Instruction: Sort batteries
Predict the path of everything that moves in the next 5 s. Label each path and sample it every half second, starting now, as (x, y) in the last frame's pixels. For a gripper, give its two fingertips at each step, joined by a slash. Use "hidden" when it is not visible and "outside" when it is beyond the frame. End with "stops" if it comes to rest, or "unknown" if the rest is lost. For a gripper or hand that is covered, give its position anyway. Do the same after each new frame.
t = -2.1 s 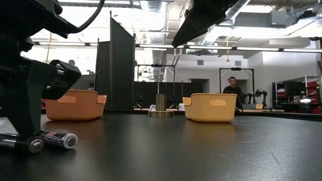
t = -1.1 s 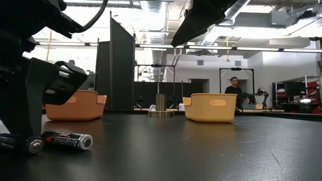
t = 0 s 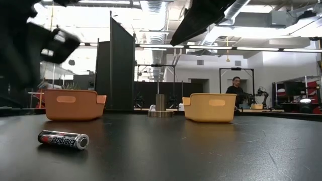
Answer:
Energizer battery: (63, 140) (63, 140) (63, 140) (63, 140) (63, 140) (67, 139) (76, 135) (86, 95) (89, 73) (85, 82) hidden
left gripper: (16, 85)/(31, 83) (49, 87)/(59, 85) (82, 89)/(87, 86) (66, 68)/(85, 68) (27, 111)/(73, 107) (29, 148)/(71, 137) (59, 140)/(74, 134) (75, 98)/(85, 95) (82, 75)/(86, 73) (80, 85)/(83, 82) (90, 72)/(93, 69)
right gripper: (171, 43)/(174, 46) (158, 52)/(162, 55) (146, 60)/(149, 64) (135, 46)/(141, 51) (140, 35)/(145, 41) (142, 27)/(147, 34) (142, 27)/(147, 34) (143, 28)/(148, 35) (143, 28)/(148, 35) (149, 31)/(154, 37) (189, 39)/(193, 42)

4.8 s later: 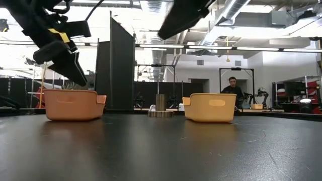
left gripper: (82, 86)/(86, 82) (97, 57)/(100, 55) (99, 56)/(101, 53) (95, 60)/(98, 57) stops
right gripper: (158, 34)/(164, 39) (234, 53)/(242, 55) (293, 95)/(319, 94) outside outside outside outside outside outside (321, 114)/(321, 114) (288, 92)/(291, 92)

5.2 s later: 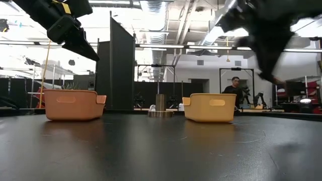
right gripper: (265, 77)/(270, 77) (233, 86)/(237, 86) (202, 95)/(205, 95) (225, 71)/(228, 71) (273, 80)/(283, 80) outside outside outside outside outside outside

